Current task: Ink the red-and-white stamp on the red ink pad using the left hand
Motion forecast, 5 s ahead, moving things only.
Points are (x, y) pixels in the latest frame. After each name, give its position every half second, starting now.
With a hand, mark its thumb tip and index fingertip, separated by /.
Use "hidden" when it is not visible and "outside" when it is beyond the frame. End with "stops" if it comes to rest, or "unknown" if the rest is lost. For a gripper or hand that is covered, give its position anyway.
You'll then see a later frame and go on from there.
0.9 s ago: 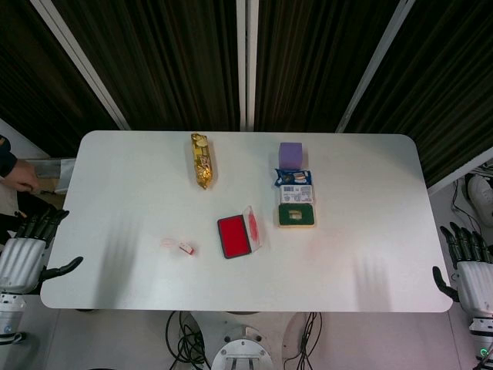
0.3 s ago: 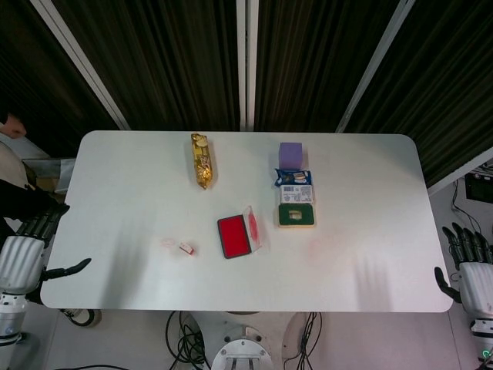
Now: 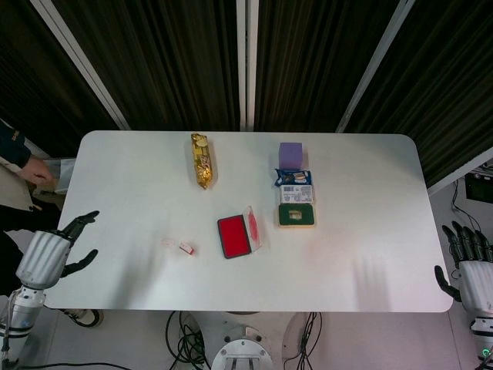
red-and-white stamp: (186, 248) (186, 248) (186, 248) (186, 248) (186, 248) (186, 248) (186, 248) (187, 245) (196, 234) (223, 230) (236, 232)
left robot hand: (97, 251)/(99, 212) (149, 254)/(166, 227) (171, 261)/(188, 237) (179, 258)/(192, 239) (183, 256)/(193, 242) (184, 253)/(191, 244) (186, 251)/(190, 244) (189, 249)/(191, 241) (196, 239)/(198, 230) (224, 235)/(225, 226) (237, 236)/(238, 227)
bystander's hand: (43, 181)/(53, 184) (27, 202)/(35, 197) (11, 150)/(17, 148) (22, 176)/(29, 176) (16, 202)/(24, 201) (6, 174)/(11, 172) (13, 146)/(18, 147) (34, 168)/(41, 170) (24, 198)/(32, 202) (15, 160)/(22, 161) (26, 167)/(32, 170)

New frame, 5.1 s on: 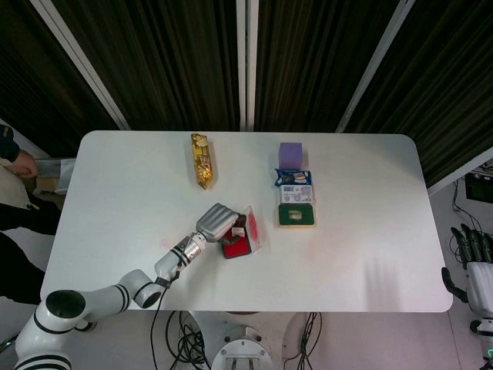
red-and-white stamp: (238, 232) (237, 232) (238, 233) (227, 219) (186, 230) (176, 237) (172, 243) (172, 245) (173, 246) stops
left robot hand: (239, 237)/(240, 227) (238, 236)/(239, 227) (239, 237)/(240, 228) (228, 223)/(230, 214) (187, 235)/(189, 226) (177, 242)/(178, 233) (173, 247)/(174, 238) (173, 249)/(174, 240) (173, 250)/(175, 241) (171, 248)/(175, 239) (141, 229)/(146, 213)
right robot hand: (444, 268)/(452, 228) (443, 268)/(451, 228) (443, 268)/(451, 228) (441, 267)/(449, 227) (437, 265)/(443, 226) (432, 265)/(438, 226) (433, 266)/(438, 226) stops
bystander's hand: (29, 172)/(35, 175) (19, 203)/(27, 207) (22, 176)/(30, 179) (20, 155)/(26, 157) (13, 195)/(20, 198) (18, 186)/(25, 188) (25, 169)/(33, 172) (26, 190)/(33, 191) (28, 203)/(35, 200) (28, 156)/(35, 156) (18, 190)/(24, 187)

